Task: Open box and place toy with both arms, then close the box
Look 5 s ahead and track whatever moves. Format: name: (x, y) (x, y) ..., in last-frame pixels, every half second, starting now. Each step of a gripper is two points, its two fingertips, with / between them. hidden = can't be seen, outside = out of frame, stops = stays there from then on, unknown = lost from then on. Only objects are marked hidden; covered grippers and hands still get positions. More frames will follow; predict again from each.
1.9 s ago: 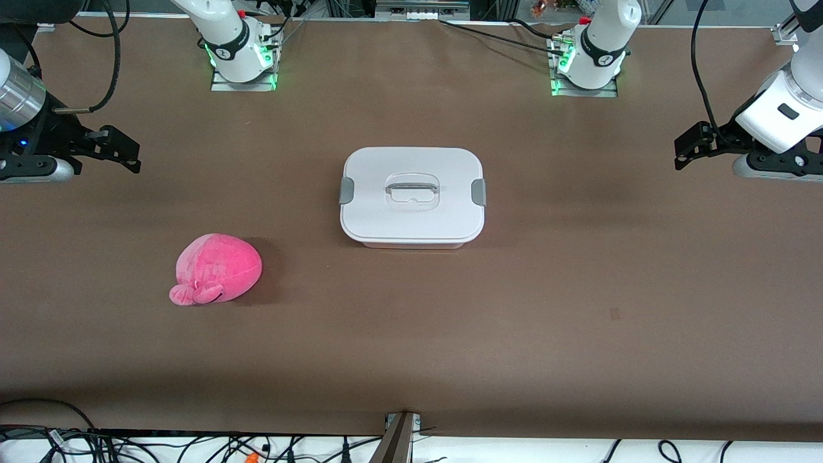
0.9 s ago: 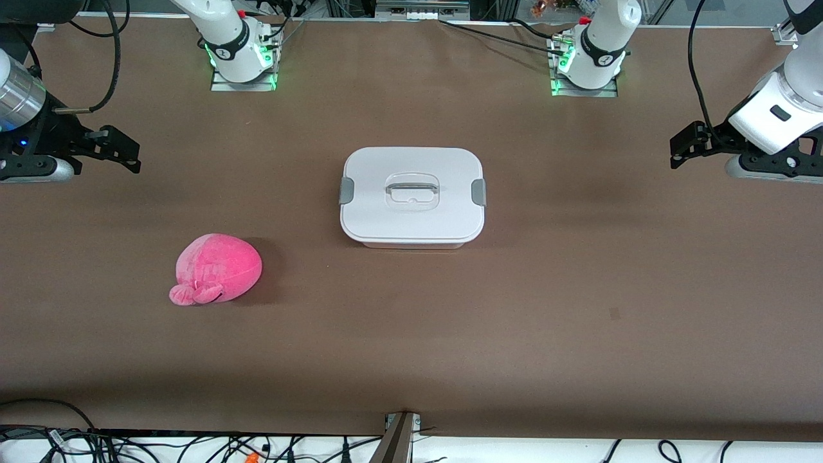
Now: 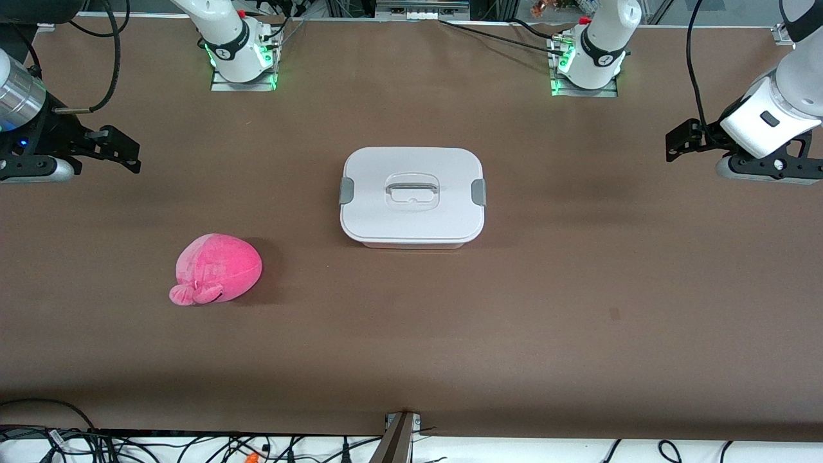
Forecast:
white box lid: (413, 194) (413, 194) (413, 194) (413, 194) (413, 194) (413, 194) (413, 194) (413, 194) (445, 196) (512, 205) (609, 218)
robot's left gripper: (669, 157)/(722, 161) (670, 160)/(723, 166) (647, 153)/(692, 174) (535, 139)/(568, 172) (443, 144)/(461, 182) (421, 167)/(432, 203) (418, 184)/(423, 209) (413, 190)/(413, 193) (422, 187)/(422, 189) (506, 201)/(507, 204) (639, 217)/(640, 220)
robot's right gripper: (82, 169)/(136, 168) (82, 169)/(136, 168) (82, 169)/(136, 168) (82, 170)/(136, 169) (83, 170)/(136, 169) (85, 172)/(138, 171) (88, 172)/(140, 171) (91, 180)/(143, 179) (100, 180)/(151, 176) (146, 240)/(188, 234) (170, 268)/(208, 263)

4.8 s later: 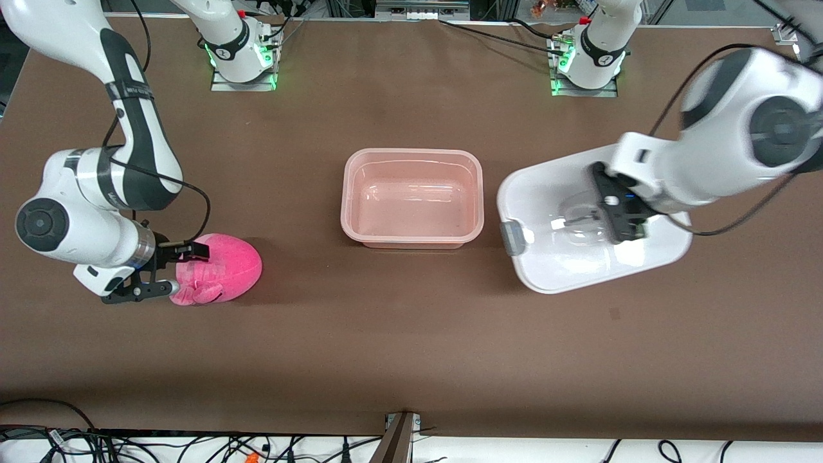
white box lid: (594, 217) (641, 218) (689, 219) (709, 220) (709, 219) (709, 219) (709, 218) (709, 218) (709, 217) (670, 213) (565, 195)
pink plush toy: (217, 269) (217, 269) (217, 270) (240, 255) (310, 216) (375, 188) (397, 187) (404, 195) (411, 203) stops
robot's left gripper: (597, 214)/(599, 217) (700, 218)/(701, 221) (710, 219)/(711, 223) (711, 220)/(713, 223) (711, 219)/(713, 222) (711, 219)/(713, 222) (711, 219)/(712, 222) (711, 218)/(712, 221) (711, 218)/(712, 221) (690, 215)/(691, 218) (573, 189)/(573, 192)
robot's right gripper: (165, 263)/(204, 258) (183, 272)/(214, 268) (198, 271)/(203, 270) (216, 260)/(219, 258) (301, 210)/(304, 208) (387, 166)/(389, 163) (403, 187)/(404, 184) (408, 204)/(411, 194) (414, 218)/(431, 190) (270, 236)/(316, 210) (145, 189)/(199, 175)

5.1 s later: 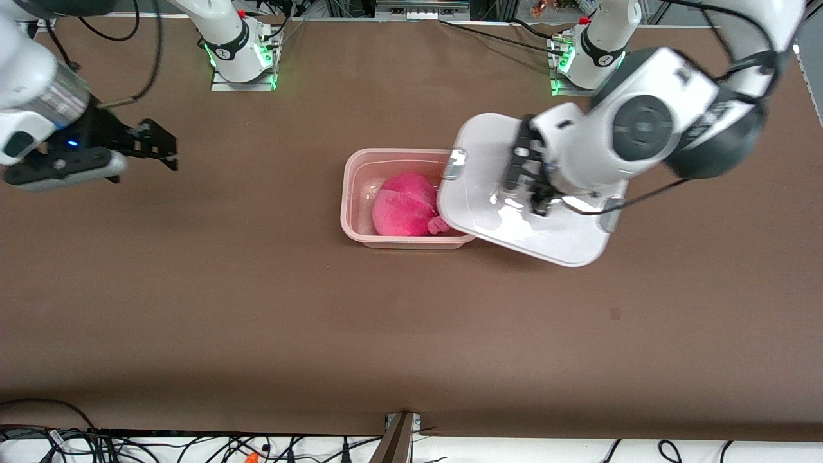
white box lid: (531, 189) (463, 188) (417, 188) (413, 193) stops
robot's left gripper: (532, 188)/(531, 191) (430, 176)/(430, 179) (416, 184)/(416, 186) (412, 191)/(412, 193) (413, 189)/(413, 192) (414, 188)/(414, 191) (415, 191)/(416, 193) (418, 189)/(422, 204) (425, 175)/(436, 209) (494, 162)/(515, 198) (589, 185)/(626, 218)
robot's right gripper: (118, 177)/(171, 166) (95, 156)/(146, 154) (100, 157)/(151, 155) (95, 160)/(147, 158) (98, 161)/(150, 158) (97, 160)/(149, 158) (94, 161)/(145, 160) (87, 164)/(138, 164) stops

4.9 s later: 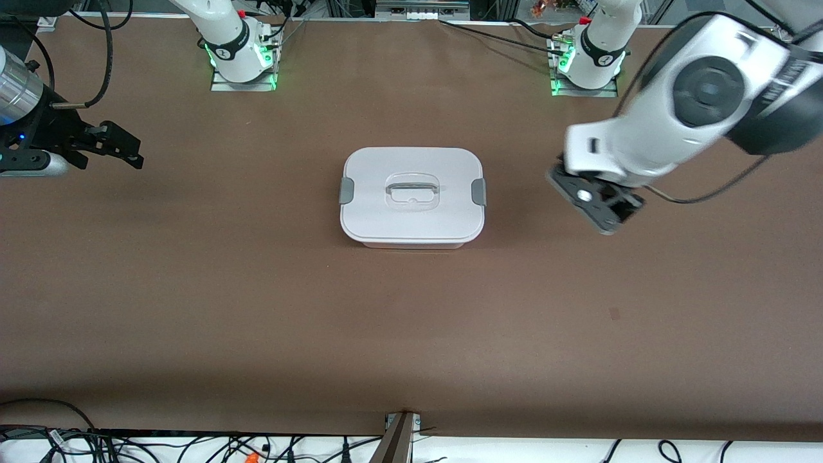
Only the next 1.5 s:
robot's left gripper: (569, 177)/(603, 211) (669, 211)/(718, 238) (694, 209)/(750, 219) (696, 193)/(749, 192)

